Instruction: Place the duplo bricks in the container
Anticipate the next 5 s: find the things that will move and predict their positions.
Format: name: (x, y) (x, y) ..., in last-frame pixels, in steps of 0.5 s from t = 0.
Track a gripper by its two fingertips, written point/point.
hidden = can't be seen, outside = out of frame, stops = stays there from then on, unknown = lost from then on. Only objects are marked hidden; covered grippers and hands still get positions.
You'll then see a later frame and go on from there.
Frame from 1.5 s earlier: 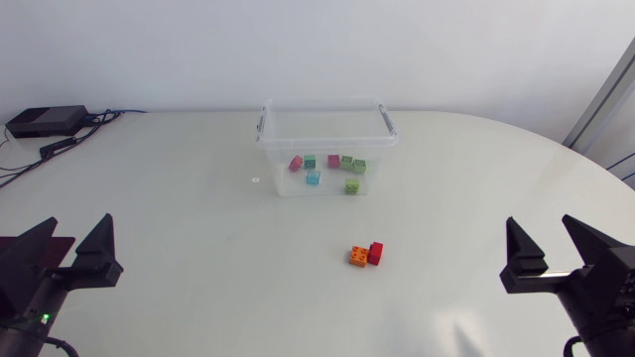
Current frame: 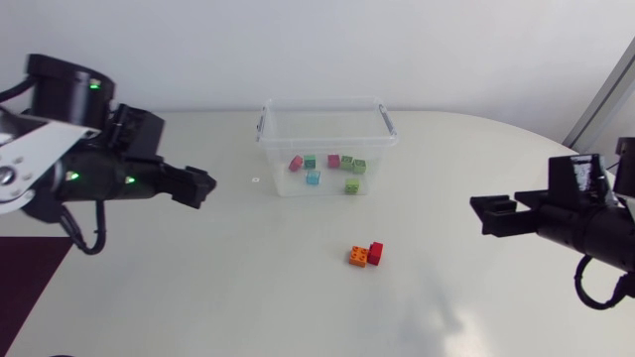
orange duplo brick: (358, 256) (358, 256) (358, 256) (358, 256) (358, 256) (358, 256) (358, 256) (361, 256) (356, 249) (347, 190) (331, 113)
robot's left gripper: (184, 179)/(219, 191) (273, 227)/(283, 264) (322, 226)/(322, 263) (349, 234)/(344, 269) (353, 238)/(346, 270) (362, 242)/(356, 272) (357, 248)/(352, 271) (357, 257)/(355, 268) (353, 256)/(351, 268) (350, 194)/(350, 207) (327, 120)/(331, 130)
robot's right gripper: (464, 205)/(510, 201) (422, 245)/(451, 242) (407, 260)/(427, 235) (395, 269)/(411, 238) (381, 279)/(395, 246) (378, 272)/(393, 239) (379, 273)/(394, 240) (379, 269)/(394, 236) (383, 267)/(397, 234) (370, 269)/(382, 237) (375, 270)/(379, 256)

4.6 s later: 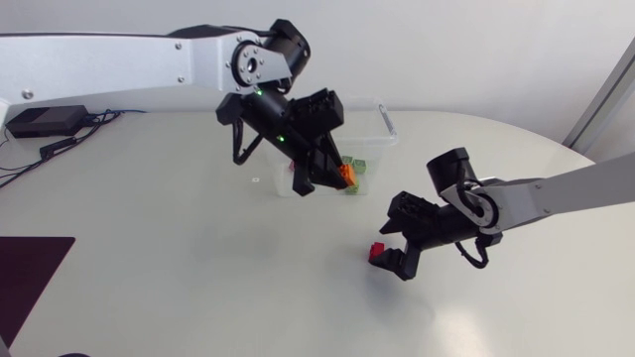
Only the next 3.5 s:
orange duplo brick: (345, 176) (327, 97) (306, 139) (285, 180) stops
red duplo brick: (376, 253) (379, 255) (380, 182) (381, 109) (346, 115) (340, 176) stops
robot's left gripper: (344, 179)/(344, 192) (327, 100)/(332, 110) (295, 112)/(312, 128) (256, 53)/(289, 75) (202, 60)/(245, 82) (152, 91)/(203, 120) (41, 116)/(111, 131) (36, 161)/(106, 173)
robot's right gripper: (369, 268)/(381, 236) (378, 268)/(381, 258) (382, 202)/(388, 191) (371, 123)/(381, 115) (336, 127)/(353, 113) (394, 100)/(434, 77) (488, 129)/(547, 106) (520, 172)/(587, 160)

